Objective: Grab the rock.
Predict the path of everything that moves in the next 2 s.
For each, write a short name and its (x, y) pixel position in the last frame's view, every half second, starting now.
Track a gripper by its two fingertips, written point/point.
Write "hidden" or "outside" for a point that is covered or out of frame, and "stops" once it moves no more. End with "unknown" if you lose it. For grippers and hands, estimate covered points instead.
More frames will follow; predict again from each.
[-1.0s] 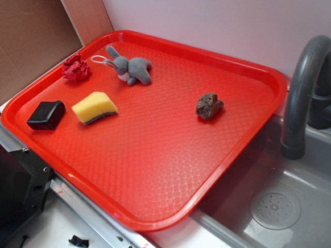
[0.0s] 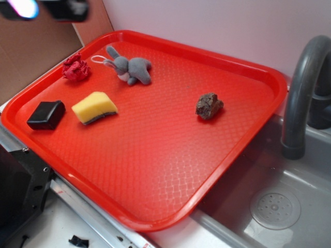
brown rock: (209, 106) (209, 106) (209, 106) (203, 107) (179, 90)
robot's right gripper: (39, 19)/(80, 21) (144, 59)/(187, 64) (186, 95)/(227, 107) (197, 105)/(233, 118) (179, 97)/(206, 108)

